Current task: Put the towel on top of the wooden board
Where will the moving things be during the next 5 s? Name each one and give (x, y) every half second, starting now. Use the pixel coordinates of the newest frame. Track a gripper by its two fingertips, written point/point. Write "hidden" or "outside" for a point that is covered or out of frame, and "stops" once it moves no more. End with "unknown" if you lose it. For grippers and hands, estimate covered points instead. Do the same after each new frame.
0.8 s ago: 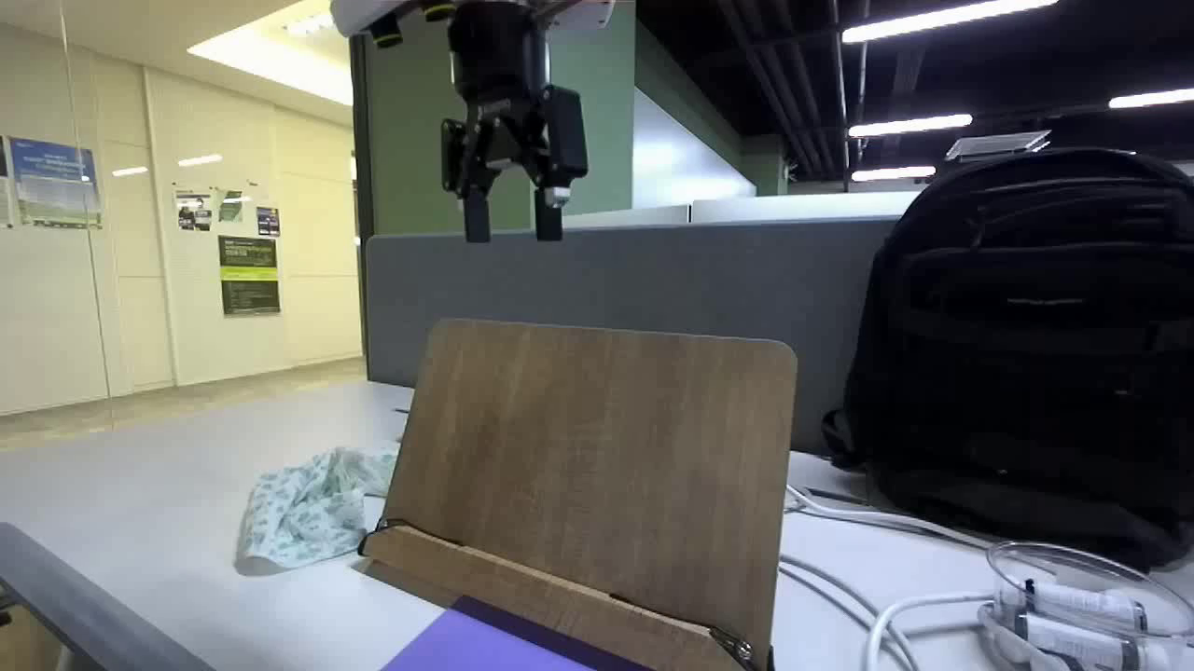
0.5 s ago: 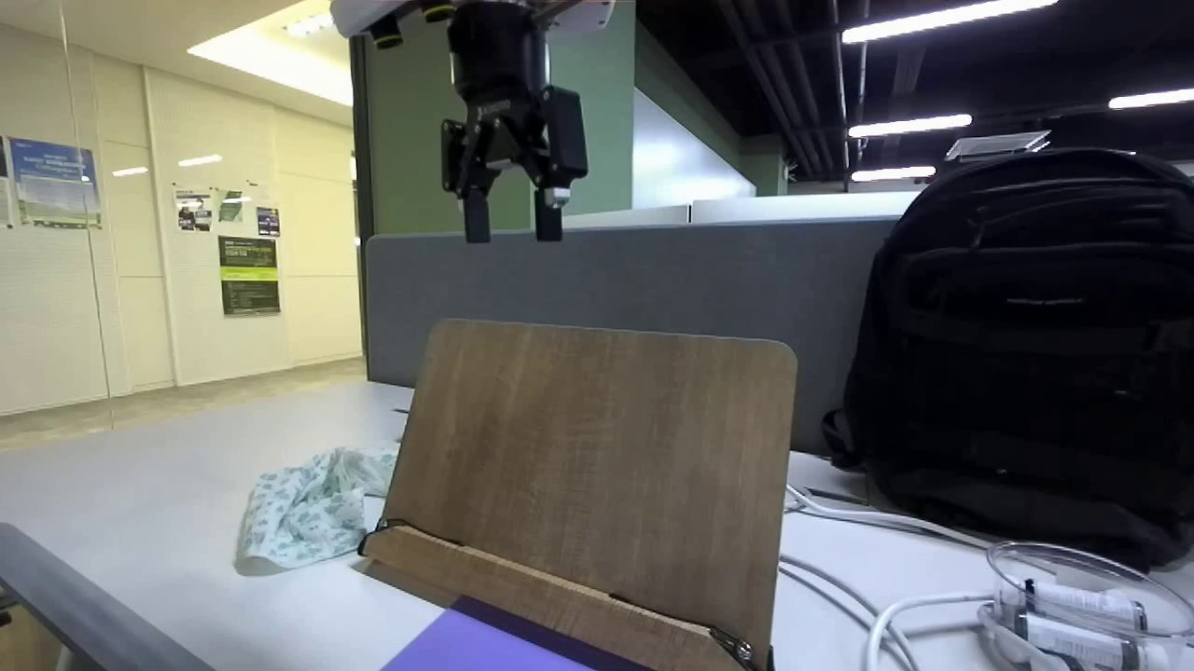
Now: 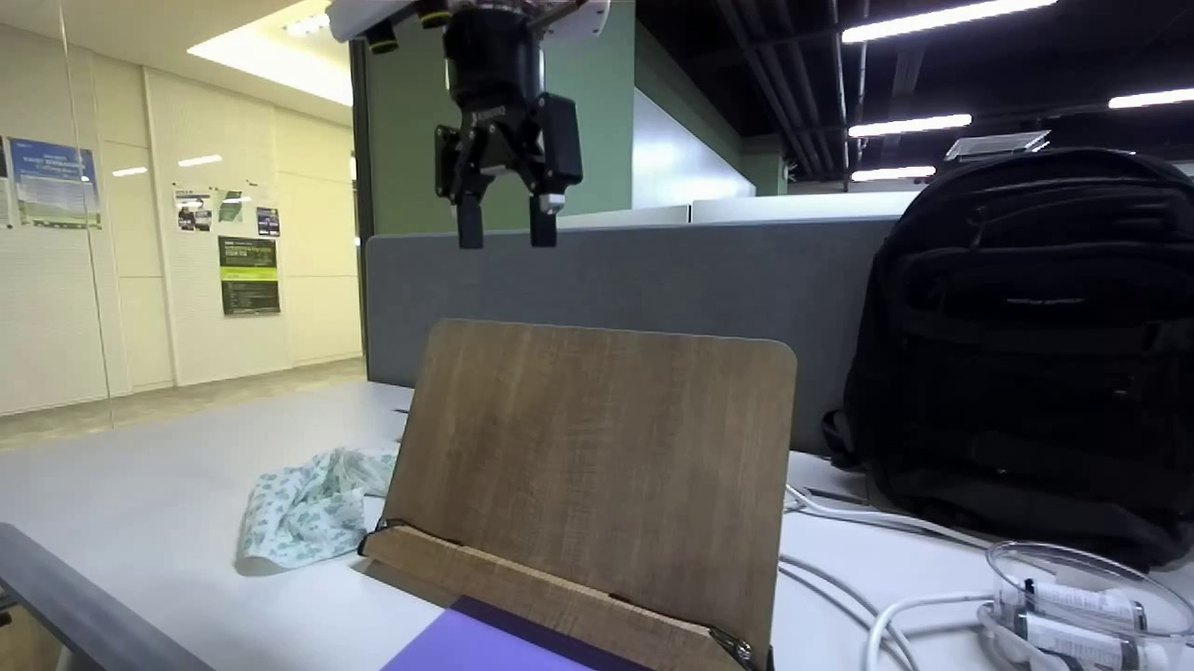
green patterned towel: (313, 505) (313, 505) (313, 505) (313, 505) (313, 505) (311, 506) (316, 496) (351, 432) (403, 356) (407, 340) (529, 260)
black two-finger gripper: (470, 246)/(543, 244) (332, 335)/(417, 332) (270, 410)/(361, 403) (213, 485)/(311, 474) (205, 534)/(288, 526) (219, 546)/(261, 543) (255, 502)/(269, 500) (335, 371)/(341, 369) (397, 268)/(404, 266) (425, 246)/(432, 244) (528, 159)/(536, 157)

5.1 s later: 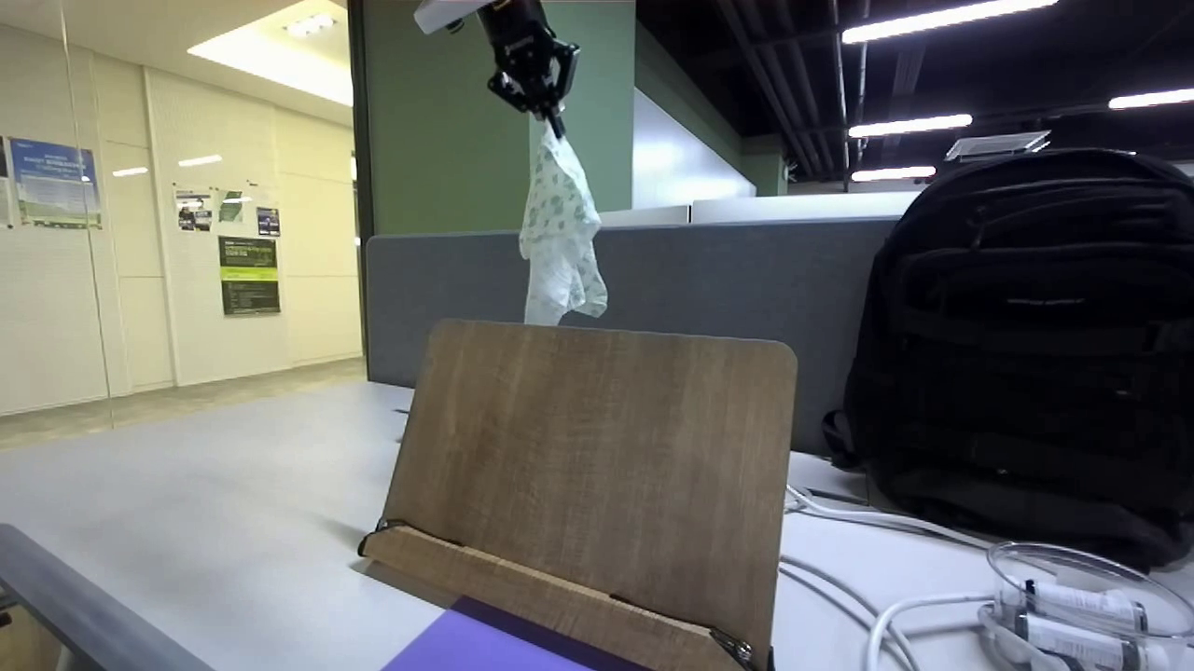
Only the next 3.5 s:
green patterned towel: (562, 239) (547, 254) (535, 268) (542, 283) (550, 298) (548, 333) (545, 368) (543, 391)
black two-finger gripper: (556, 136)/(563, 134) (545, 150)/(553, 148) (536, 166)/(545, 164) (536, 193)/(547, 192) (537, 220)/(549, 220) (517, 256)/(544, 251) (497, 293)/(540, 283) (483, 317)/(537, 304)

